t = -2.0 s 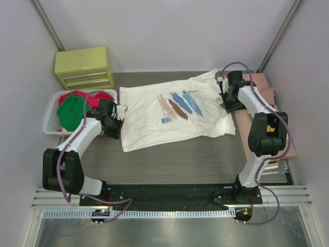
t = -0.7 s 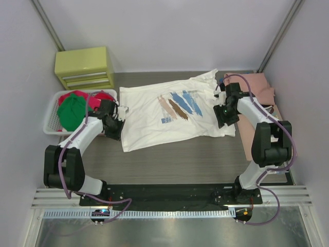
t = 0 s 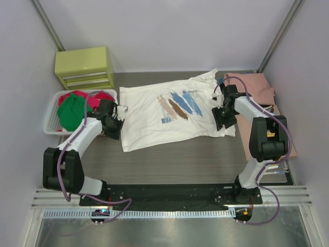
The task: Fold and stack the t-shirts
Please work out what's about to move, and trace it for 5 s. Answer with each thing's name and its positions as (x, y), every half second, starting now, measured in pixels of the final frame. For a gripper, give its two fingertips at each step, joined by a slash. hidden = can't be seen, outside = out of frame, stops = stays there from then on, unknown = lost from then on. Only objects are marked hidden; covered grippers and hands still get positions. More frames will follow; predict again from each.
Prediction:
robot's left gripper: (120, 139)/(120, 139) (120, 139)/(120, 139) (120, 139)/(120, 139) (120, 139)/(120, 139) (122, 142)/(123, 142) (129, 143)/(136, 144) (125, 148)/(133, 149) (127, 150)/(135, 150) (131, 147)/(131, 147) (125, 137)/(125, 137) (123, 124)/(123, 124)
robot's right gripper: (218, 130)/(225, 128) (220, 132)/(221, 131) (221, 124)/(221, 124) (217, 107)/(217, 107) (214, 106)/(214, 106) (213, 107)/(213, 107) (213, 108)/(213, 108) (212, 109)/(212, 109) (212, 109)/(212, 109) (214, 108)/(214, 108) (215, 108)/(215, 108)

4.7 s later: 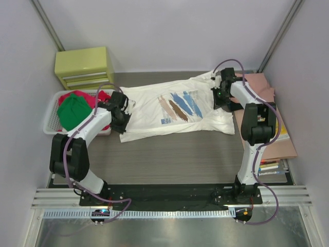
robot's left gripper: (123, 133)/(123, 133) (124, 122)/(124, 122) (123, 122)/(123, 122) (124, 119)/(124, 119) (124, 118)/(124, 118) (124, 119)/(124, 119) (123, 116)/(123, 116) (122, 111)/(122, 111) (120, 109)/(120, 109) (119, 106)/(129, 109) (119, 108)/(129, 111)
robot's right gripper: (215, 108)/(215, 108) (216, 108)/(216, 108) (213, 101)/(213, 101) (210, 97)/(210, 97) (203, 94)/(203, 94) (201, 97)/(201, 97) (198, 95)/(198, 95) (205, 94)/(205, 94) (209, 93)/(209, 93) (204, 95)/(214, 92) (210, 94)/(222, 91)

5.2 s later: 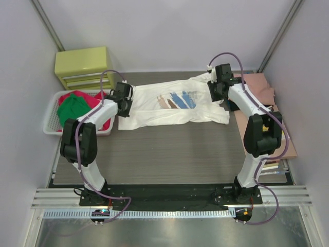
robot's right gripper: (213, 100)/(216, 99) (212, 106)/(212, 106) (229, 105)/(229, 105) (227, 96)/(227, 96) (217, 96)/(217, 96) (211, 110)/(211, 110) (217, 109)/(217, 109) (230, 106)/(230, 106) (237, 97)/(237, 97) (225, 102)/(237, 100) (202, 110)/(213, 107)

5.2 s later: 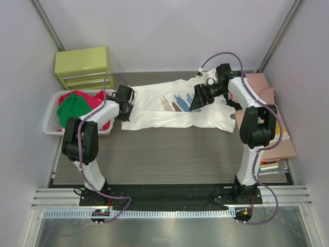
robot's left gripper: (124, 120)/(124, 120) (124, 120)/(124, 120) (124, 122)/(124, 122) (123, 124)/(123, 124) (127, 109)/(131, 109) (125, 106)/(130, 107) (128, 112)/(128, 112) (123, 114)/(123, 114) stops
robot's right gripper: (191, 109)/(197, 107) (198, 121)/(211, 112) (208, 108)/(225, 101) (207, 121)/(223, 114) (206, 123)/(221, 116) (205, 125)/(221, 119) (205, 125)/(220, 119) (205, 125)/(220, 119) (205, 125)/(220, 119) (214, 124)/(214, 124) (211, 119)/(212, 118)

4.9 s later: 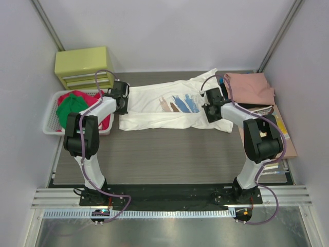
robot's left gripper: (121, 113)/(121, 113) (121, 117)/(129, 118) (117, 110)/(125, 111) (117, 110)/(126, 111) (129, 123)/(132, 124) (136, 128)/(136, 128) (135, 124)/(135, 124) (104, 100)/(114, 102) (65, 106)/(85, 103) stops
robot's right gripper: (212, 120)/(212, 120) (207, 115)/(217, 112) (214, 109)/(214, 109) (208, 111)/(222, 106) (216, 109)/(219, 108) (214, 119)/(214, 119) (209, 114)/(209, 114) (199, 117)/(214, 112) (190, 118)/(204, 112) (188, 120)/(202, 115) (186, 134)/(200, 129)

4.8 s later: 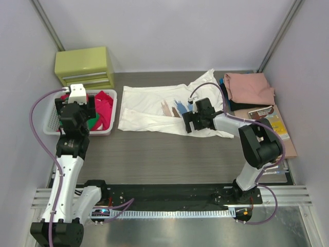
robot's left gripper: (66, 106)/(86, 104) (66, 107)/(86, 104) (73, 113)/(92, 112) (79, 110)/(98, 110) (101, 83)/(117, 84) (118, 95)/(133, 97) (121, 116)/(136, 116) (127, 113)/(141, 114) (126, 114)/(140, 115) (125, 117)/(139, 118) (125, 117)/(139, 118)
robot's right gripper: (187, 130)/(201, 125) (186, 135)/(200, 130) (189, 112)/(206, 104) (206, 96)/(225, 90) (204, 67)/(222, 62) (204, 86)/(219, 83) (207, 119)/(223, 115) (207, 121)/(222, 117) (208, 118)/(222, 115) (217, 118)/(233, 114) (219, 133)/(234, 129)

